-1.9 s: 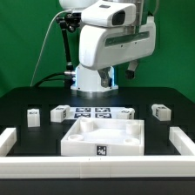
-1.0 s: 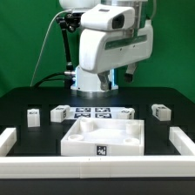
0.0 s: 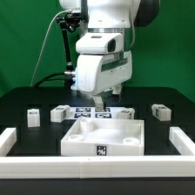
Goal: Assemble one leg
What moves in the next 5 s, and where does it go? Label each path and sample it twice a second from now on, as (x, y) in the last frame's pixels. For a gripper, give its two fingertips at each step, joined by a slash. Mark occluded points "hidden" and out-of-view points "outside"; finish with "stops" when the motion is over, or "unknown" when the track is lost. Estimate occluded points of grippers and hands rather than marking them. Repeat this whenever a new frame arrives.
white square tabletop: (105, 138) (105, 138) (105, 138) (105, 138) (105, 138) (102, 138) (98, 138) (98, 139) (104, 141) (115, 142) (127, 144)
gripper: (102, 110)/(114, 102) (108, 120)/(115, 113) (107, 127)/(114, 119) (107, 127)/(114, 119) (109, 126)/(115, 118) (107, 133)/(113, 124) (109, 130)/(111, 126) (110, 128)/(111, 128) (110, 128)/(111, 128) (114, 130)/(115, 129) (114, 133)/(114, 132)

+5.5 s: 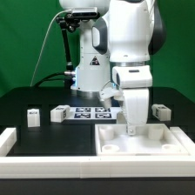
white square tabletop: (139, 145) (144, 147) stops
gripper: (130, 133)/(130, 132) (135, 135)/(134, 134) (135, 137)/(133, 132) (136, 140)/(132, 129) (138, 131)/(136, 122) (143, 114)/(145, 107) (135, 115)/(151, 109) (149, 111)/(173, 108) (154, 110)/(177, 108) (153, 106)/(176, 105) (149, 111)/(172, 111)

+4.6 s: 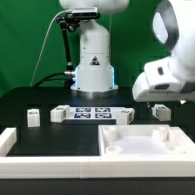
white table leg: (161, 112) (161, 112) (160, 112) (157, 112) (157, 110) (159, 97) (162, 93) (166, 92) (168, 93) (168, 96) (168, 99)
gripper: (154, 106)/(176, 105) (148, 112)/(171, 111) (145, 113)/(167, 112) (150, 113)/(163, 112) (151, 113)/(161, 112) (153, 96)/(164, 96) (159, 101)/(170, 100) (160, 98)/(172, 97) (161, 90)/(173, 89) (161, 94)/(172, 93) (161, 96)/(173, 94)

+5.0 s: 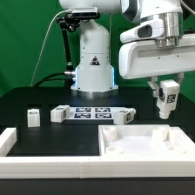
white square tabletop: (144, 147) (144, 147) (144, 147) (144, 147) (144, 147) (142, 145) (139, 145) stops
white table leg: (168, 99) (174, 107) (175, 110) (175, 119) (179, 124) (176, 128) stops
gripper: (161, 96)/(173, 94) (168, 105)/(179, 103) (168, 108)/(180, 106) (173, 117)/(184, 114) (175, 122)/(187, 119) (167, 127)/(179, 125) (165, 127)/(177, 126) (161, 128)/(183, 125) (158, 128)/(185, 125) (166, 122)/(192, 118) (166, 126)/(193, 118)

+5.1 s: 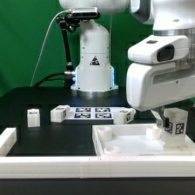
white table leg: (175, 129) (174, 129) (174, 129) (174, 129) (175, 130) (176, 131) (176, 132) stops
gripper: (166, 127)/(193, 118) (162, 129)/(188, 121) (169, 127)/(182, 123) (166, 126)/(182, 126) (167, 124)/(178, 128) (169, 122)/(180, 130) (161, 123)/(192, 129) (158, 127)/outside (165, 129)/(185, 127) (167, 128)/(183, 128) (165, 128)/(180, 130)

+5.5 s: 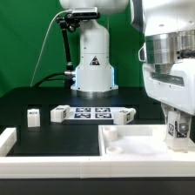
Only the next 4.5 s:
gripper: (173, 127)/(180, 131) (173, 124)/(187, 132) (164, 126)/outside (159, 129)/outside (166, 129)/(184, 128) (166, 129)/(183, 129) (165, 128)/(178, 131) (171, 127)/(175, 131) (173, 126)/(173, 131) (169, 124)/(177, 134)

